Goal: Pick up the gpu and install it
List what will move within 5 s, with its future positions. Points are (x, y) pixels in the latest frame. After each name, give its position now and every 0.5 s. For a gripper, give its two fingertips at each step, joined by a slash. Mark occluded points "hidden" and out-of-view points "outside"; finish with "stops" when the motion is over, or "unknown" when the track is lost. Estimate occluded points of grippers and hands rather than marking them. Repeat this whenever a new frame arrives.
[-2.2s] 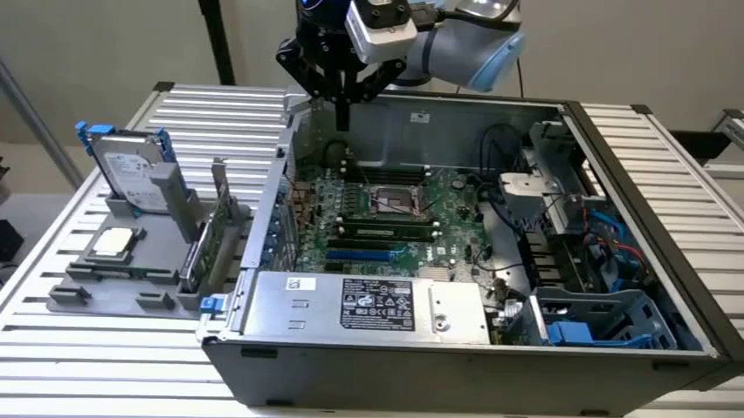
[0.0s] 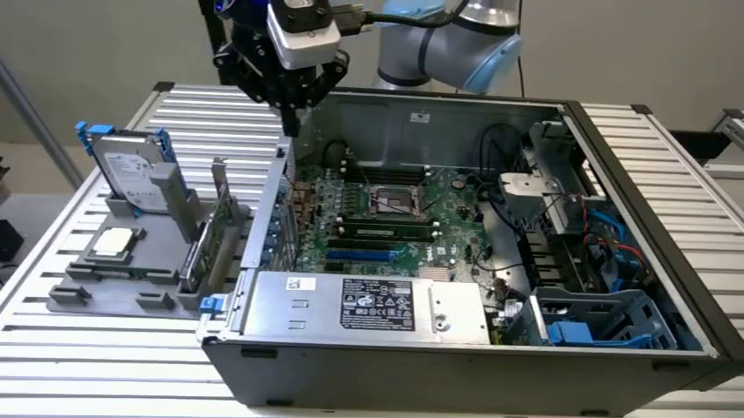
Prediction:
gripper: (292, 134)/(292, 134) (271, 136)/(271, 136) (250, 137)/(250, 137) (228, 139)/(228, 139) (207, 141)/(207, 141) (185, 144)/(185, 144) (169, 147)/(169, 147) (169, 147)/(169, 147) (169, 147)/(169, 147) (169, 147)/(169, 147) (205, 139)/(126, 134)

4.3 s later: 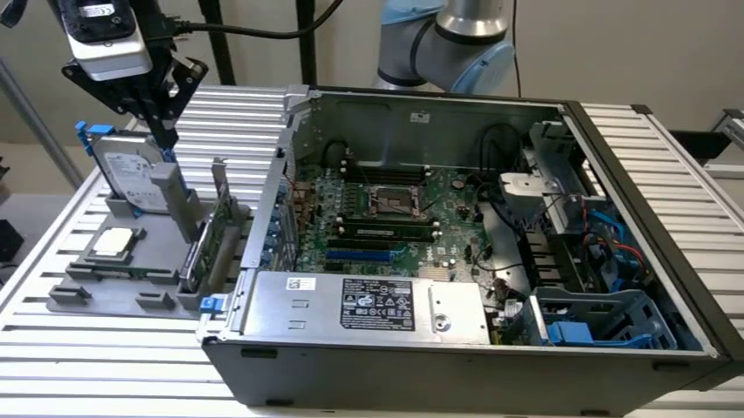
gripper: (169, 147)/(169, 147) (205, 139)/(126, 134) (205, 139)/(126, 134) (205, 139)/(126, 135) (206, 146)/(128, 142) (208, 153)/(131, 149) (210, 160)/(134, 156) (212, 167)/(137, 163) (214, 173)/(140, 169) (216, 179)/(143, 175) (217, 185)/(145, 181)

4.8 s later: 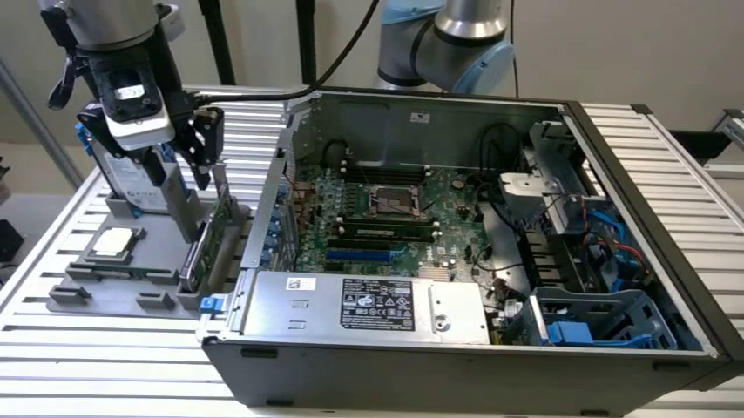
gripper: (217, 183)/(144, 179) (218, 189)/(147, 185) (220, 195)/(150, 191) (222, 200)/(152, 196) (223, 206)/(155, 202) (224, 212)/(157, 208) (227, 218)/(160, 214) (230, 225)/(163, 221) (232, 230)/(166, 226) (233, 235)/(169, 230) (234, 237)/(170, 232)

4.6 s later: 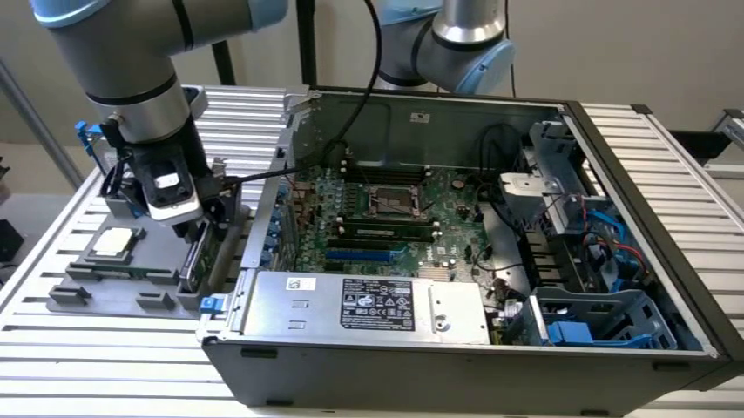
gripper: (234, 235)/(169, 231) (234, 237)/(170, 232) (235, 236)/(171, 232) (224, 237)/(185, 235) (206, 240)/(206, 240) stops

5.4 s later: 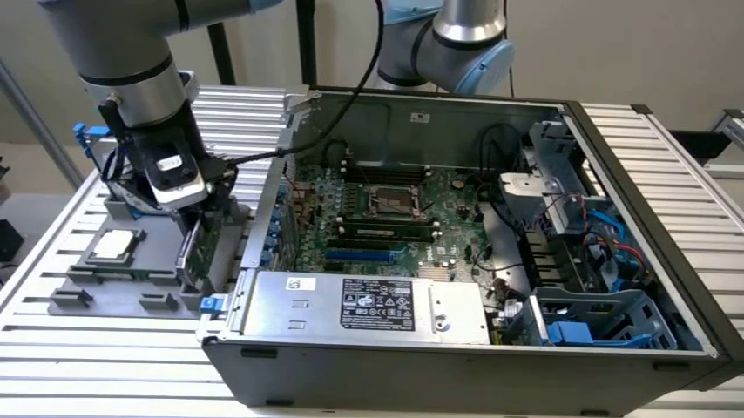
graphics card: (201, 235) (199, 224) (196, 214) (194, 204) (192, 193) (196, 180) (205, 165) (221, 150) (240, 145) (262, 148) (284, 150)
gripper: (202, 230)/(202, 230) (197, 218)/(197, 218) (192, 206)/(192, 206) (188, 192)/(188, 192) (187, 178)/(187, 178) (193, 163)/(193, 163) (206, 148)/(206, 148) (222, 131)/(222, 131) (242, 122)/(242, 122) (265, 123)/(265, 123) (288, 124)/(288, 124)

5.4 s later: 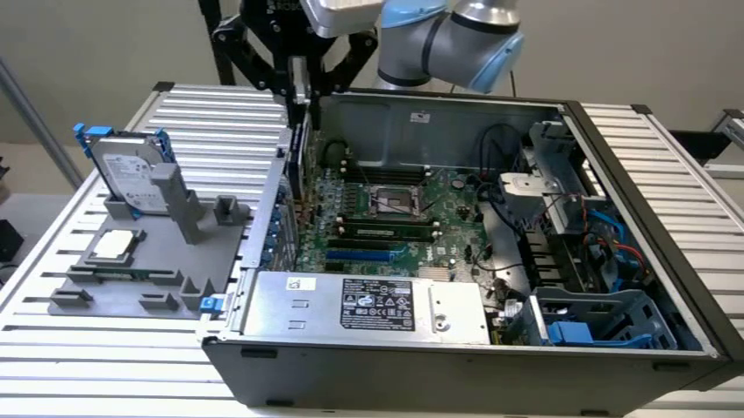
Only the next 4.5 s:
graphics card: (301, 152) (326, 159) (350, 166) (374, 173) (390, 177) (395, 180) stops
gripper: (307, 126)/(307, 126) (330, 134)/(330, 134) (352, 142)/(352, 142) (374, 150)/(374, 150) (392, 157)/(392, 157) (393, 159)/(393, 159) stops

